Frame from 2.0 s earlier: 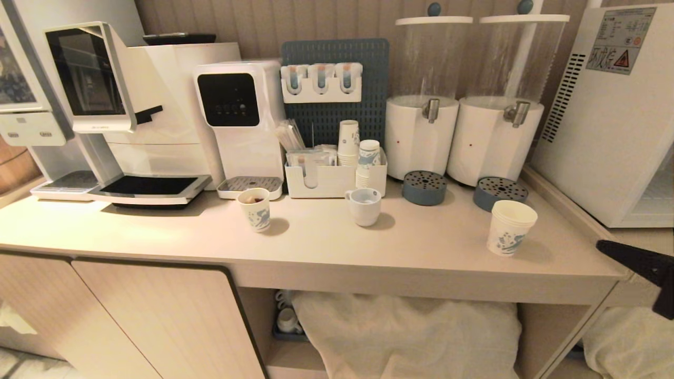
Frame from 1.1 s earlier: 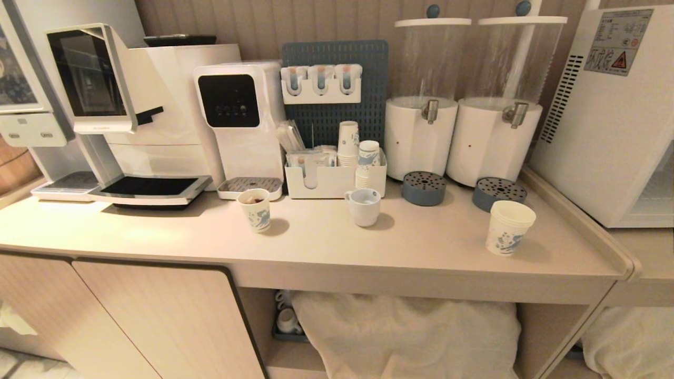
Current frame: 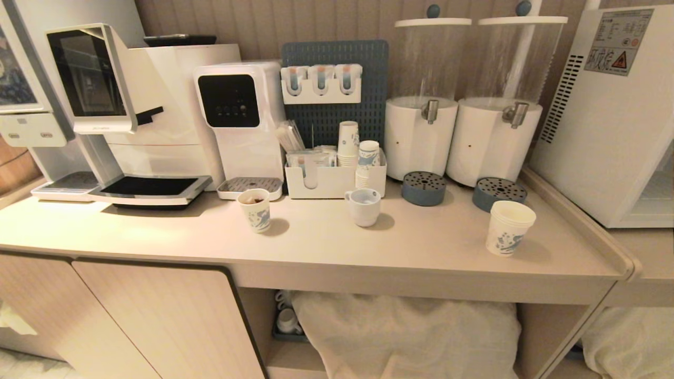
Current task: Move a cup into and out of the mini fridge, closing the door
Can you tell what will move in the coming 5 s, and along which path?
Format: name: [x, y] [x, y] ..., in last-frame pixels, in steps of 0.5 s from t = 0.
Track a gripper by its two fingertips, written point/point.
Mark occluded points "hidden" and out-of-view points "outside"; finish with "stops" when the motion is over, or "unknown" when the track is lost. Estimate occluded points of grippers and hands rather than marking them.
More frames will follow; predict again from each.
white glass mini fridge door: hidden hidden hidden hidden [665, 195] [653, 189] [640, 186] [622, 180] [601, 177] [581, 177] [567, 177]

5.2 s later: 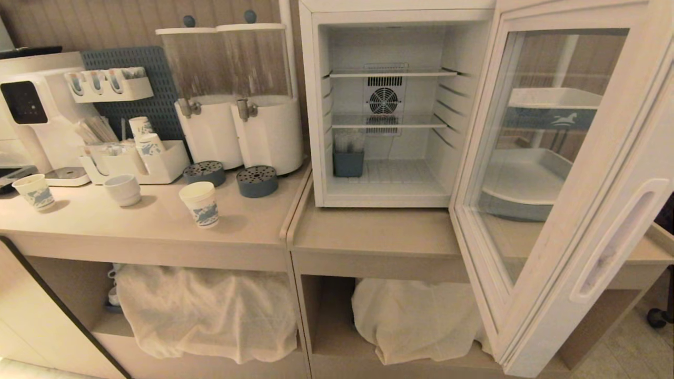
white glass mini fridge door: [562, 177] [562, 177] [562, 177] [562, 177] [562, 177] [558, 174] [528, 162] [446, 137] [415, 123] [408, 115] [403, 108]
robot's right gripper: outside outside outside outside outside [621, 205]/[622, 205] [527, 236]/[527, 235] [454, 155]/[455, 154] [398, 110]/[399, 110] [379, 137]/[380, 137] [443, 100]/[445, 100]

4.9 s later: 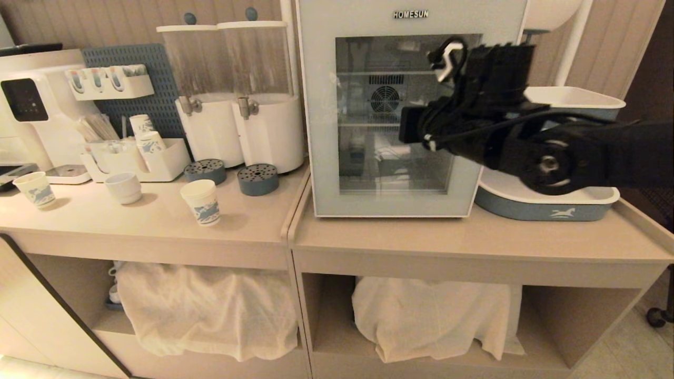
white glass mini fridge door: [403, 108] [402, 108] [402, 108] [402, 108] [402, 108] [402, 108] [404, 108] [428, 108] [475, 107] [522, 107] [565, 107]
robot's right gripper: [411, 121]/[412, 121] [642, 46]/[644, 47] outside outside outside outside outside stops

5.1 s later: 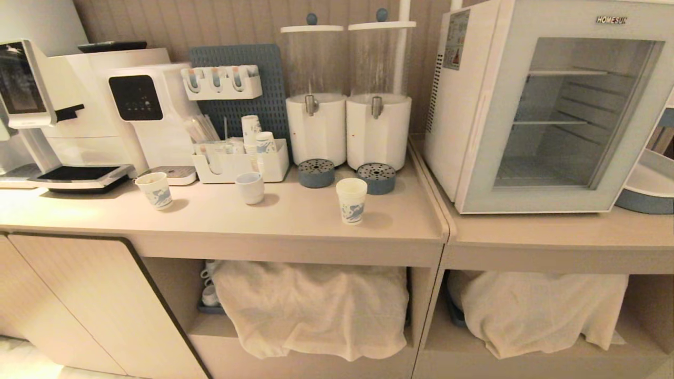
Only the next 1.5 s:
white glass mini fridge door: [576, 107] [602, 109] [619, 112] [620, 112]

